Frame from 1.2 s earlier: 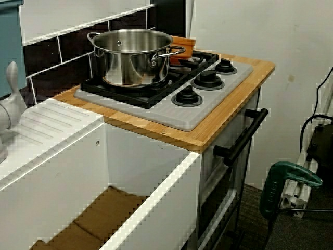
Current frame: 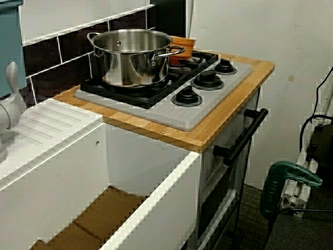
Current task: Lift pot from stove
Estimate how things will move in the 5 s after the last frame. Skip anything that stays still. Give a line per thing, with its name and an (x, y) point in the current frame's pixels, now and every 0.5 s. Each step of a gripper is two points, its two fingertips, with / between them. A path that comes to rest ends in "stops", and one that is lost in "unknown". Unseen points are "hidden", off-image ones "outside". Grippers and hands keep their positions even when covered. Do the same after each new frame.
small orange pot: (175, 49) (175, 49) (175, 49) (175, 49) (175, 49) (176, 48) (176, 47) (177, 41) (178, 15) hidden hidden
black robot gripper: outside outside (187, 18)/(211, 25) (180, 24)/(204, 31) (173, 31)/(197, 37) (178, 37)/(198, 44) (183, 43)/(198, 51) (187, 43)/(199, 51) (191, 17)/(203, 25) outside outside

